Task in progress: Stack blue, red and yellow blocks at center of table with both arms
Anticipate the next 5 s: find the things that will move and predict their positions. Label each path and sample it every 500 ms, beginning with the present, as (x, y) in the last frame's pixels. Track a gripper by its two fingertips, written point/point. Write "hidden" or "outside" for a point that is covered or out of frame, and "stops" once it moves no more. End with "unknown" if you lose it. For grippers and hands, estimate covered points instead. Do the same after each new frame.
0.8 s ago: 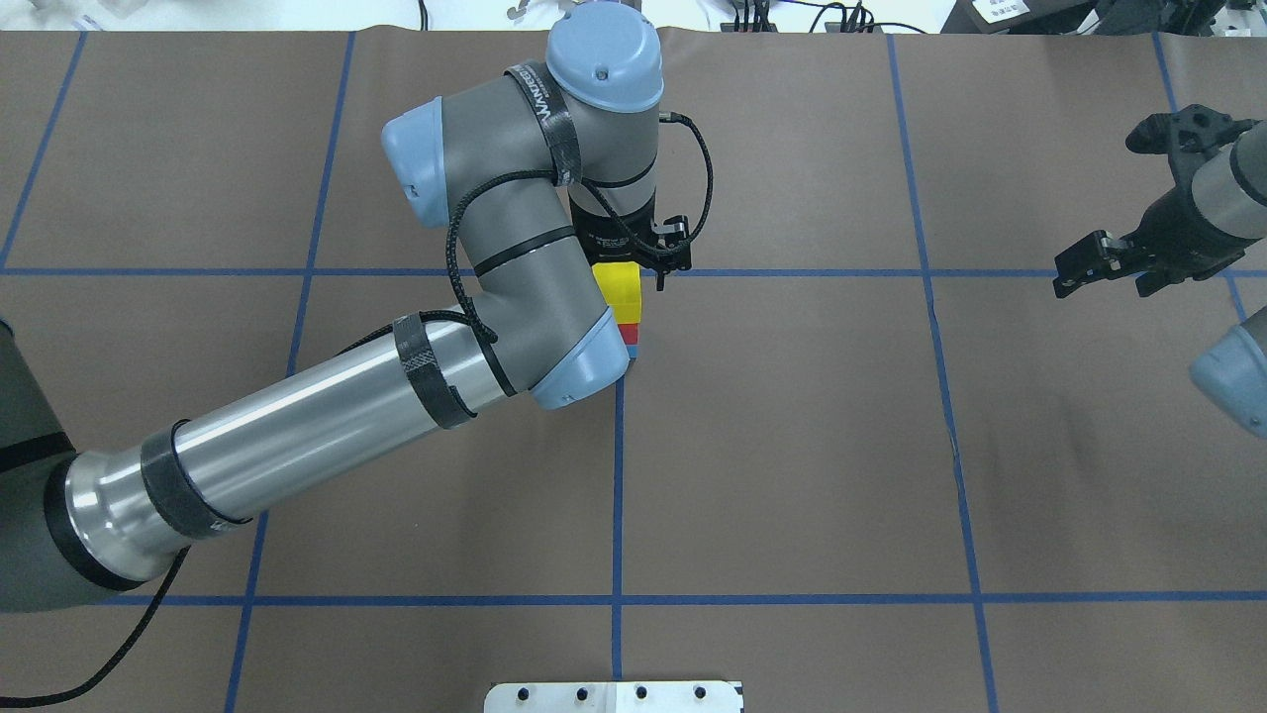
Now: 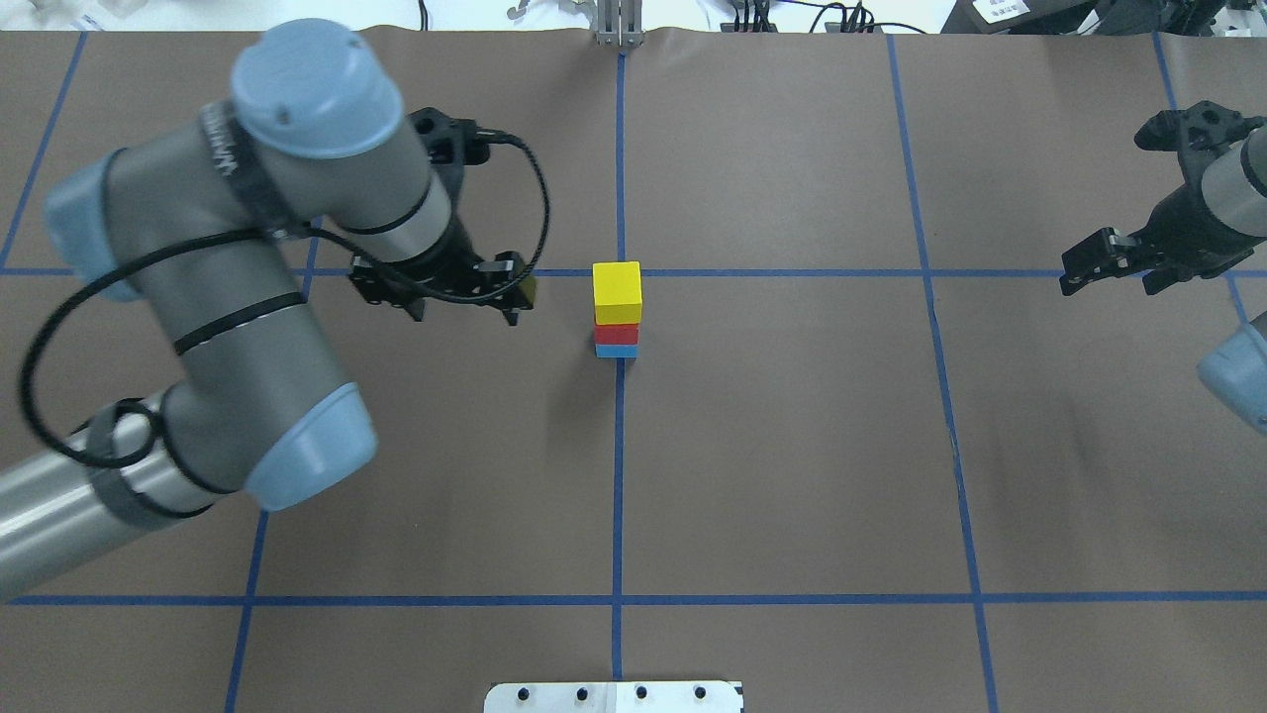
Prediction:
robot's left gripper: (422, 311)/(507, 316) (99, 276)/(182, 298) outside outside outside outside outside outside outside outside outside
robot's right gripper: (1066, 289)/(1144, 287) (1106, 266)/(1187, 269) (1209, 241)/outside (1256, 239)/outside (1262, 245)/outside (1262, 246)/outside (1261, 245)/outside (1262, 246)/outside outside outside outside

